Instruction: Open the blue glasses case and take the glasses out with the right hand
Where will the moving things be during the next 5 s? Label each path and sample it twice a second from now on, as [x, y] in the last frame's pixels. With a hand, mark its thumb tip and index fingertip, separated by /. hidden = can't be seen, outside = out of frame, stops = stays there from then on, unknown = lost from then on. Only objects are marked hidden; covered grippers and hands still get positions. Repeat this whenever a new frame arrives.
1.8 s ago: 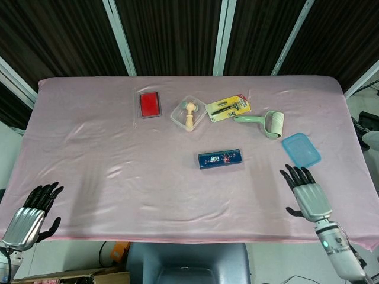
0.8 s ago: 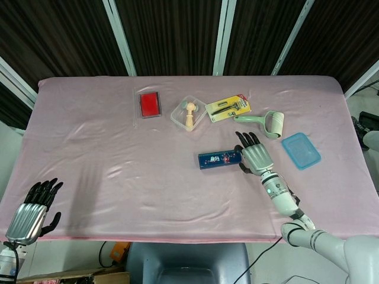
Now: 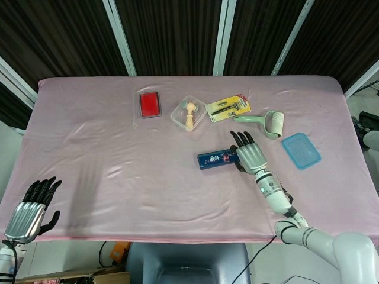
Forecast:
blue glasses case: [219, 159] [219, 158] [217, 155] [216, 151] [216, 151] [215, 151] [212, 154] [210, 168] [222, 180] [238, 165] [246, 153]
thin-rimmed round glasses: hidden hidden [219, 158] [219, 159] [219, 159] [218, 159] [216, 161] [218, 170] [231, 174] [244, 156] [250, 147]
left robot hand: [58, 211]/[61, 181] [59, 212]/[62, 182] [60, 211]/[63, 181] [61, 211]/[65, 181] [63, 212]/[67, 182] [62, 213]/[66, 183] [62, 214]/[66, 184] [64, 216]/[69, 186] [66, 217]/[72, 188] stops
right robot hand: [236, 162]/[231, 149] [235, 159]/[230, 146] [229, 147]/[226, 135] [226, 138]/[222, 121] [222, 152]/[214, 137] [216, 173]/[206, 159] [210, 181]/[201, 167] [223, 196]/[211, 183] [251, 202]/[238, 190] [261, 183]/[251, 171] [268, 164]/[260, 150]

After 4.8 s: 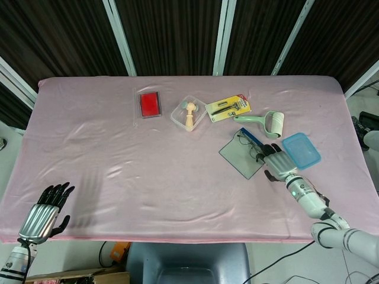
blue glasses case: [246, 153] [246, 153] [246, 153] [243, 157] [239, 162] [239, 162] [239, 162] [239, 161] [239, 161] [239, 160] [238, 158]
thin-rimmed round glasses: [250, 147] [250, 147] [250, 147] [246, 148] [236, 154] [236, 154] [236, 154] [235, 153] [235, 153] [235, 152] [234, 149]
right robot hand: [265, 171]/[256, 159] [274, 149]/[268, 133] [261, 142]/[256, 131] [244, 145]/[240, 134] [227, 152]/[222, 142] [244, 152]/[239, 133] [243, 150]/[240, 138] [240, 148]/[238, 139] [239, 147]/[238, 140] [240, 147]/[238, 139] [238, 144]/[237, 136]

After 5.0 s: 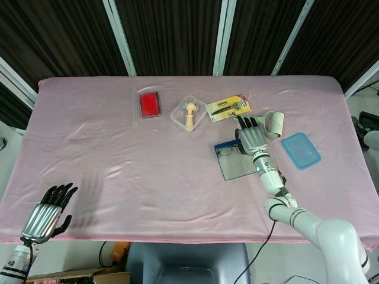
blue glasses case: [238, 158] [234, 152] [232, 151] [249, 143] [256, 145] [256, 148] stops
thin-rimmed round glasses: [234, 150] [231, 145] [233, 172] [238, 169] stops
right robot hand: [239, 144]/[237, 137] [235, 140]/[234, 132] [235, 141]/[233, 133] [254, 131]/[254, 123] [256, 138]/[255, 125] [246, 156]/[244, 141] [245, 172]/[244, 164] [244, 168]/[243, 163] [241, 168]/[241, 162] stops

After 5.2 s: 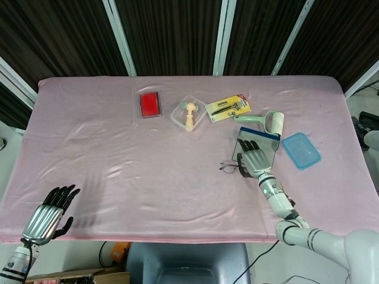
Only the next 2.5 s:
thin-rimmed round glasses: [237, 168] [230, 169] [210, 171] [183, 174] [175, 174] [177, 175]
right robot hand: [239, 167]/[239, 163] [231, 167]/[231, 163] [211, 169]/[210, 164] [183, 171]/[180, 163] [185, 170]/[177, 149] [200, 167]/[192, 137]

